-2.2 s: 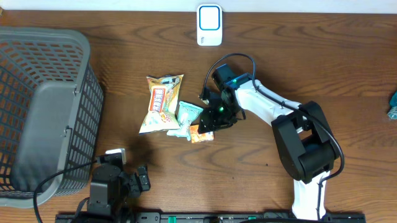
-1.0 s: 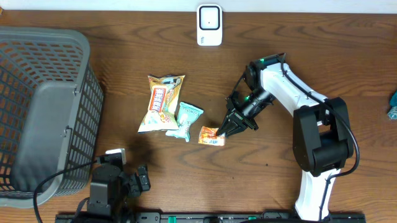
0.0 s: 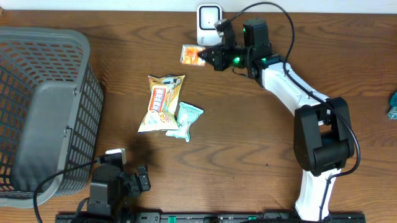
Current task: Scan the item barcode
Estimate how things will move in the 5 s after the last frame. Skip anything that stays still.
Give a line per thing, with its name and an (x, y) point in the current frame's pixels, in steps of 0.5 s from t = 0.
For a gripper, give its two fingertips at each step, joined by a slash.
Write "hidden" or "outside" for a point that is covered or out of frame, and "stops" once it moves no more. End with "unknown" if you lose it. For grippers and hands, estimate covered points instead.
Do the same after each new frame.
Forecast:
small orange box: (193, 55) (207, 11) (207, 8) (231, 4) (272, 1) hidden (381, 88) stops
yellow snack bag: (162, 104) (162, 104) (162, 104) (162, 104) (162, 104) (162, 104) (162, 104) (162, 104) (162, 104) (164, 103) (171, 98)
right gripper: (198, 54)/(201, 57) (212, 12)/(215, 15) (211, 10)/(214, 11) (234, 7)/(238, 6) (274, 4)/(277, 2) outside (373, 69)/(391, 85) (292, 34)/(305, 47) (199, 75)/(210, 86) (158, 115)/(177, 114) (164, 109)/(188, 104)

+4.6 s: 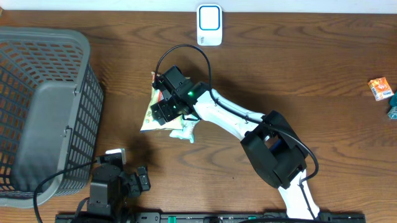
yellow snack bag: (164, 103) (172, 96) (179, 94) (186, 95) (198, 98) (201, 98) (204, 98) (205, 99) (197, 105) (185, 105) (183, 104)
light teal packet: (187, 123) (194, 122) (198, 124) (201, 127) (214, 134) (215, 135) stops
right gripper: (156, 120)/(179, 115) (167, 106)/(190, 101) (170, 107)/(192, 100) (170, 116)/(190, 105) (179, 120)/(196, 110) (184, 120)/(197, 113) (189, 119)/(199, 116) (194, 118)/(200, 117) (194, 114)/(199, 112) (184, 111)/(189, 113) (178, 103)/(183, 104)

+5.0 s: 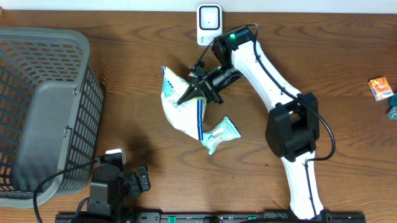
yellow snack bag: (183, 104) (181, 102) (206, 99) (242, 84) (224, 55) (199, 46) (198, 56) (200, 58) (202, 57) (205, 41) (208, 16)
right gripper: (178, 103)/(183, 104) (183, 97)/(186, 99) (210, 93)/(213, 95) (245, 80)/(249, 81) (232, 44)/(236, 47) (207, 30)/(211, 33) (199, 47)/(204, 49) (200, 52)/(205, 55) (202, 54)/(207, 56) (205, 39)/(210, 41) (209, 15)/(214, 17)

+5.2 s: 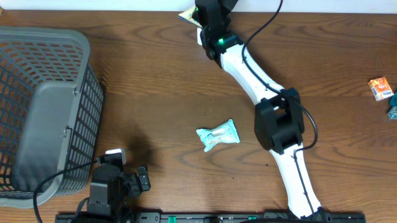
yellow snack bag: (210, 11) (239, 22) (323, 36) (366, 61) (370, 66) stops
right gripper: (210, 11)/(215, 12) (236, 19)/(241, 20) (315, 33)/(320, 35) (347, 54)/(366, 60) (297, 53)/(332, 72) (273, 79)/(313, 103) (263, 102)/(305, 136) (224, 119)/(257, 145) (213, 127)/(243, 142) (216, 129)/(244, 133) (207, 131)/(233, 134)

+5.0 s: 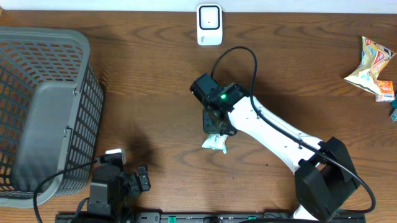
light teal packet: (218, 133) (217, 132) (216, 131) (232, 132) (233, 133) (233, 130) (233, 127) (220, 139) (205, 144) (197, 140) (202, 123)
right gripper: (206, 131)/(232, 134) (209, 139)/(233, 142) (211, 140)/(234, 144) (229, 121)/(252, 124) (208, 140)/(234, 136) (206, 142)/(229, 142) (207, 140)/(227, 147) (210, 146)/(219, 148) (203, 147)/(208, 147) (197, 145)/(201, 145) (201, 125)/(206, 125)

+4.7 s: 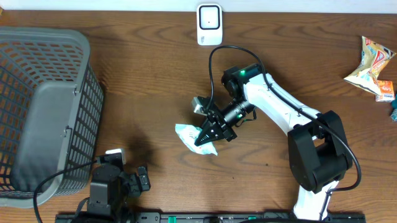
light teal packet: (196, 139) (206, 115) (215, 90) (223, 71) hidden (235, 27) hidden (338, 75) stops
right gripper: (196, 144)/(200, 144) (204, 116)/(209, 116) (212, 87)/(217, 89) (218, 58)/(223, 60) (221, 30)/(226, 31) (227, 23)/(232, 25) (262, 39)/(268, 40) (319, 63)/(333, 64) (338, 93)/(357, 99) (349, 124)/(372, 137) (355, 149)/(386, 165)

